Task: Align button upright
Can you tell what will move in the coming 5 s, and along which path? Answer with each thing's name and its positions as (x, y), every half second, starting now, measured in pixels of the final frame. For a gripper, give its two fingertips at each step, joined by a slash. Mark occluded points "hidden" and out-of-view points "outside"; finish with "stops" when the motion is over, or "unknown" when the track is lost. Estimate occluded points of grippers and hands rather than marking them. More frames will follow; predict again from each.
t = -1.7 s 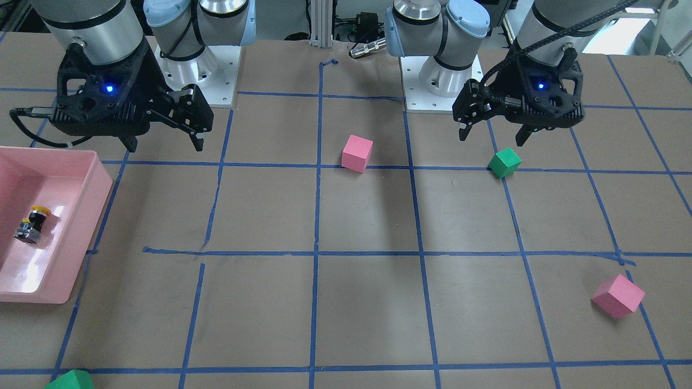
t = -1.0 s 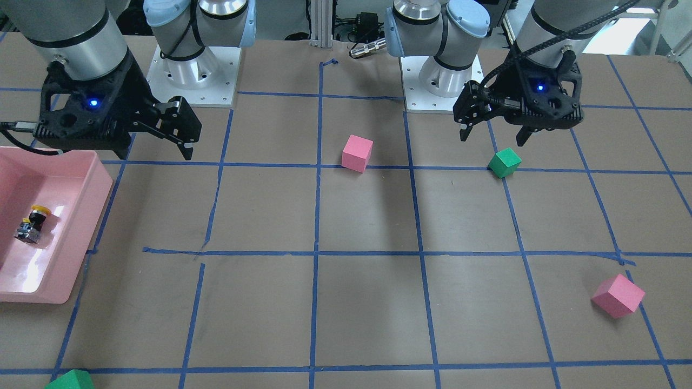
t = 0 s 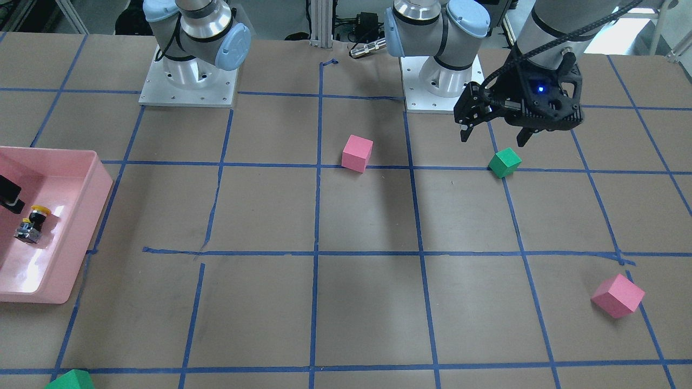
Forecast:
robot's right gripper: (21, 208)/outside (31, 225)/outside (37, 225)/outside (38, 228)/outside (42, 237)/(1, 231) (47, 240)/(7, 235) (51, 239)/(11, 235) (57, 237)/(18, 232) (55, 239)/(14, 236) (52, 239)/(21, 238) (46, 239)/(31, 239)

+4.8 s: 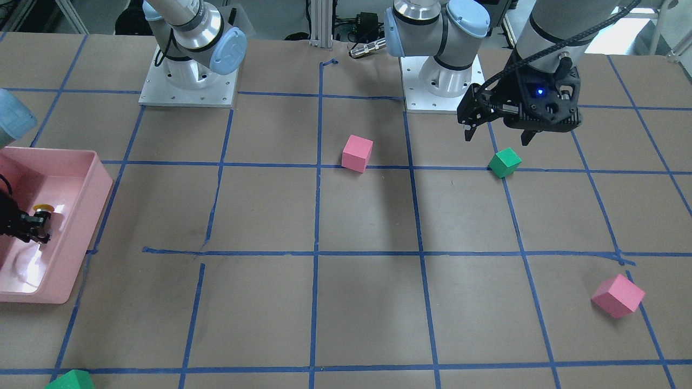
yellow-capped push button: (37, 221) (23, 221) (9, 221) (73, 220) (158, 220) (217, 220) hidden hidden hidden hidden hidden
robot's left gripper: (521, 141)/(470, 138) (521, 141)/(470, 138) (521, 141)/(469, 138) (520, 142)/(469, 138) (520, 142)/(468, 139) (521, 142)/(469, 138) (521, 141)/(470, 138) (517, 141)/(466, 137) (513, 134)/(463, 130) (500, 110)/(451, 106) (481, 101)/(436, 97)
robot's right gripper: (47, 239)/(30, 239) (41, 240)/(26, 239) (20, 240)/(3, 239) (8, 241)/outside (113, 250)/(94, 248) (249, 243)/(232, 240) (314, 246)/(299, 243) (323, 251)/(309, 248) (322, 248)/(308, 245) (323, 246)/(309, 244) (326, 243)/(312, 241)

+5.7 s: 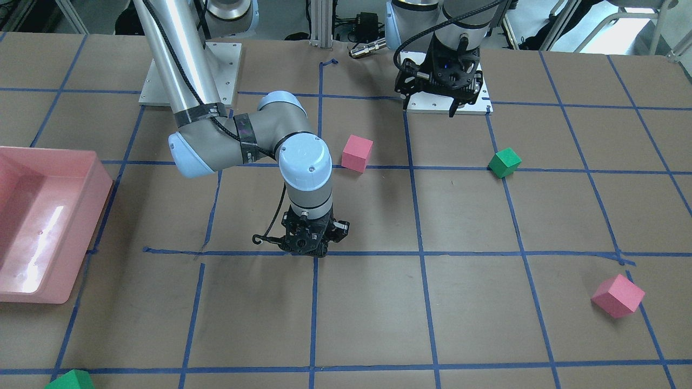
robot's left gripper: (449, 114)/(407, 108) (424, 129)/(385, 123) (401, 139)/(363, 132) (385, 159)/(347, 151) (370, 176)/(333, 168) (352, 188)/(315, 181) (341, 196)/(305, 189) (339, 208)/(303, 202) (336, 219)/(300, 213) (327, 220)/(308, 217) (323, 214)/(307, 213)
robot's right gripper: (325, 241)/(311, 238) (334, 240)/(303, 235) (312, 239)/(270, 235) (247, 201)/(197, 197) (204, 160)/(148, 155) (178, 152)/(119, 149) (175, 154)/(116, 150) (172, 150)/(111, 145) (186, 151)/(125, 147) stops

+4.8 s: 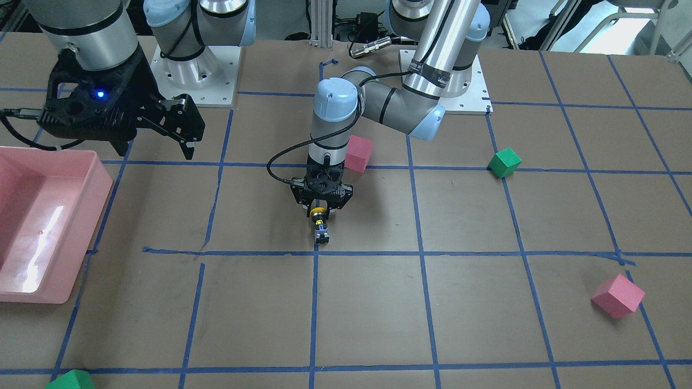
yellow-capped push button: (320, 225) (312, 205) (305, 186) (304, 190) (303, 193) (302, 197) (303, 198) stops
robot's left gripper: (325, 218)/(309, 216) (314, 196)/(298, 197) (306, 176)/(291, 180) (304, 178)/(291, 186) (300, 181)/(289, 191) (299, 185)/(289, 196) (301, 189)/(292, 201) (302, 191)/(293, 203) (311, 189)/(296, 213) (344, 208)/(327, 238) (408, 232)/(377, 248)

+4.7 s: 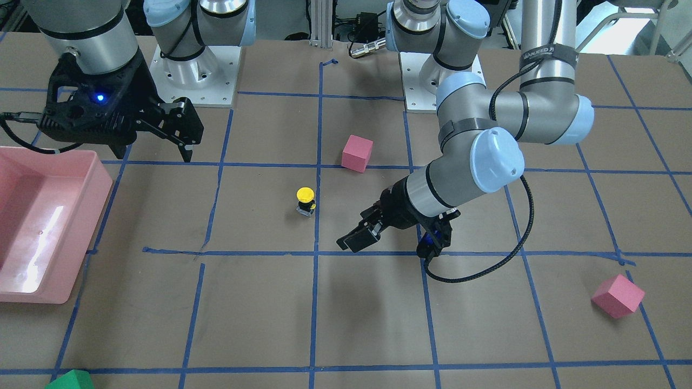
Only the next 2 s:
robot's left gripper: (364, 219)/(342, 245) (454, 233)/(416, 241) (553, 183)/(502, 188) (558, 163)/(505, 167) (542, 154)/(490, 156)

